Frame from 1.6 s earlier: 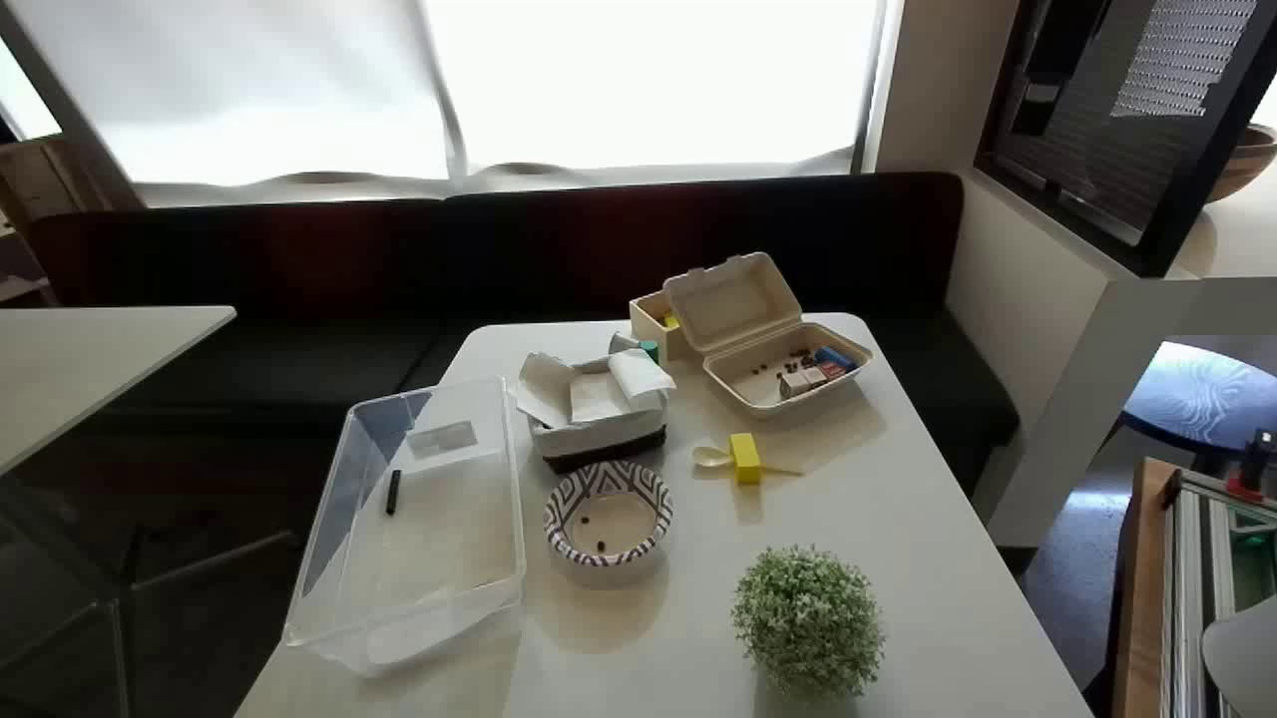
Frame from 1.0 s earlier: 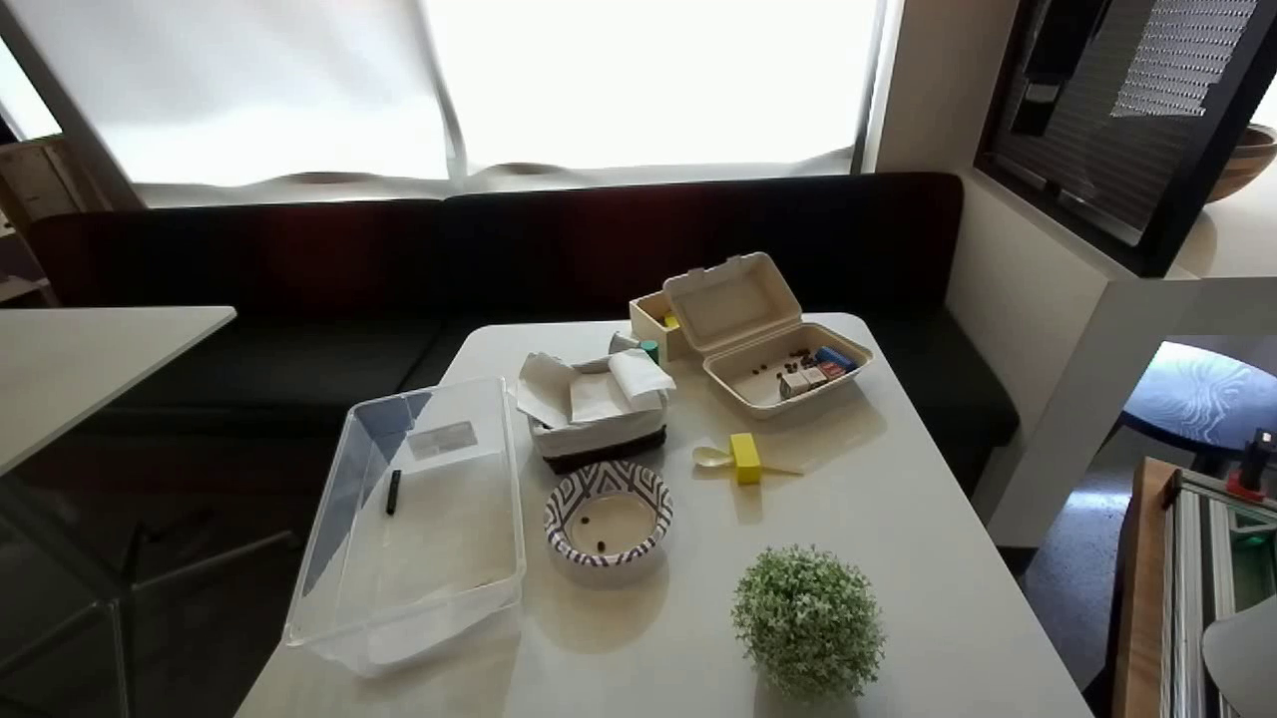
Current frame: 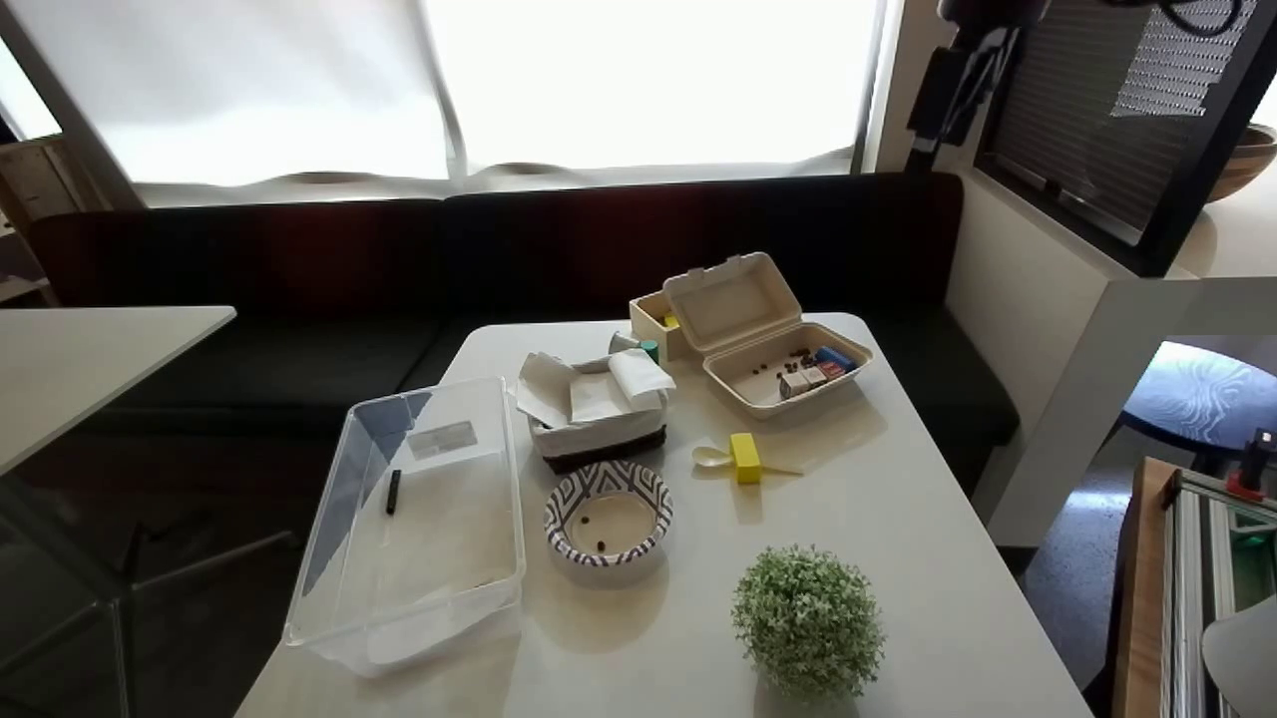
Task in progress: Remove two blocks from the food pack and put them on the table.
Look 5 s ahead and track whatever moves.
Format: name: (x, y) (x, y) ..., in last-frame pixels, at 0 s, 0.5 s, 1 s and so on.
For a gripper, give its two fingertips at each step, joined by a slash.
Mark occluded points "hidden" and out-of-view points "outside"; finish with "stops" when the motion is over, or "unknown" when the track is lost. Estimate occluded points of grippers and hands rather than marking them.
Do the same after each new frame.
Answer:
gripper: (953, 143)/(921, 174) (885, 213)/(842, 240) (863, 270)/(821, 294) (859, 286)/(816, 310) (863, 296)/(820, 320) (872, 325)/(830, 350) (862, 351)/(834, 368) (848, 362)/(823, 376) (841, 360)/(820, 371) (843, 358)/(818, 371) (840, 357)/(797, 375)

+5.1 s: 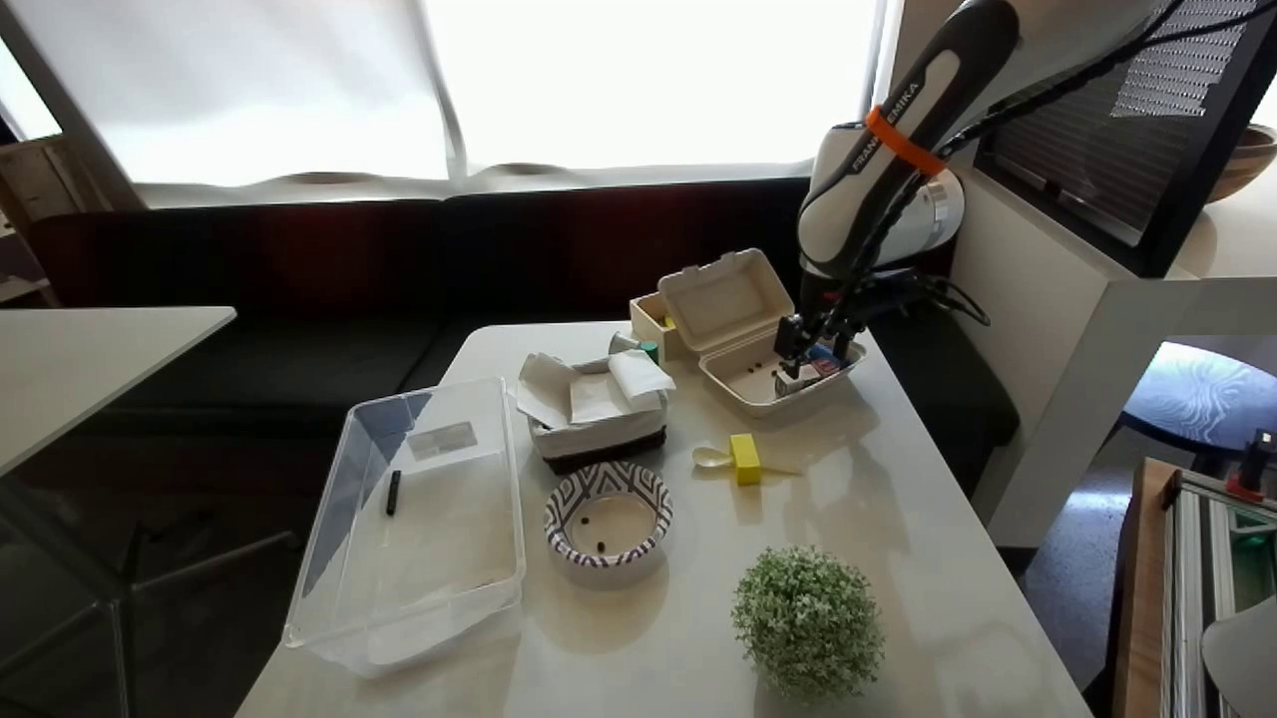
white and gray block: (796, 379) (796, 379) (795, 378) (794, 378) (792, 377) (792, 377) (796, 377) (796, 377) (823, 362) (851, 346) (870, 344)
gripper: (837, 357)/(795, 375) (832, 357)/(789, 374) (822, 366)/(778, 383) (810, 368)/(776, 381) (807, 369)/(778, 380) (813, 368)/(777, 382) (820, 375)/(778, 392) (811, 380)/(782, 392) (810, 364)/(782, 377) (852, 336)/(826, 352) (893, 340)/(882, 361)

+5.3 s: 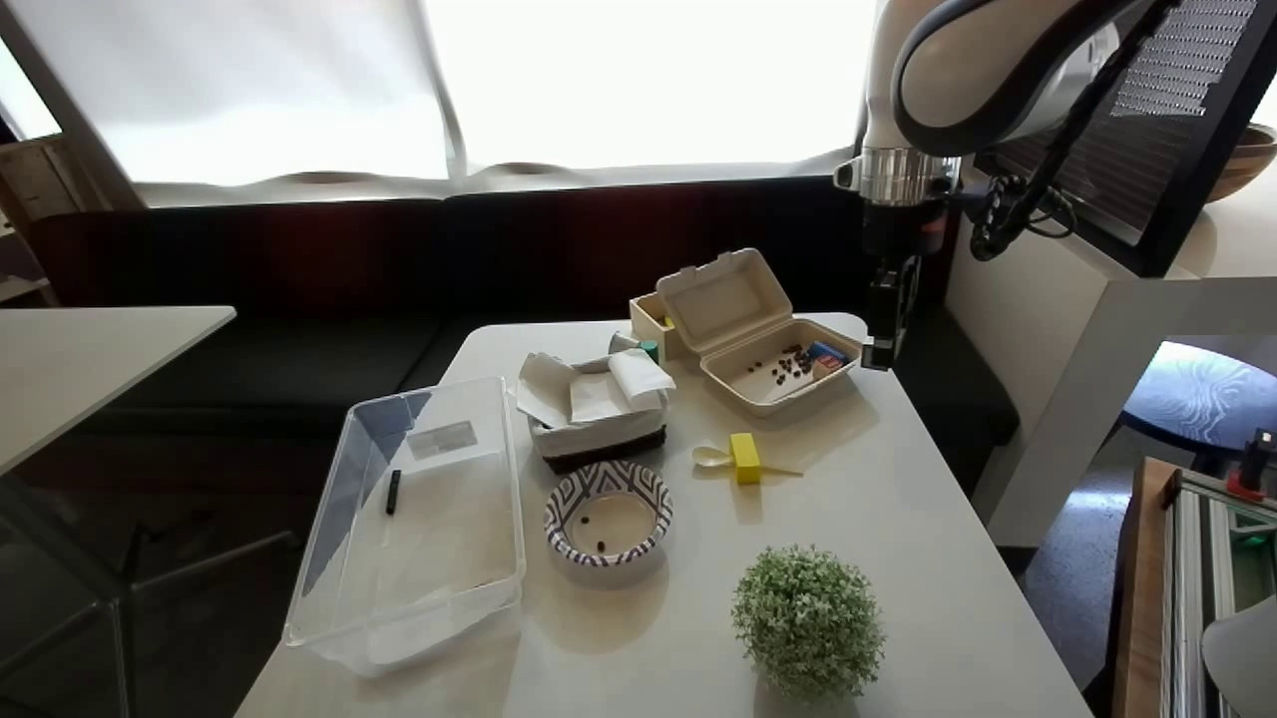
white and gray block: (878, 351) (874, 357) (823, 387) (790, 385) (759, 378) (728, 371) (695, 390) (680, 399) stops
gripper: (894, 343)/(885, 365) (890, 345)/(881, 367) (831, 372)/(832, 402) (764, 345)/(769, 378) (764, 345)/(769, 377) (729, 352)/(744, 381) (690, 377)/(708, 404) (671, 384)/(689, 409) (660, 367)/(683, 402) (688, 314)/(701, 347) (739, 272)/(731, 302)

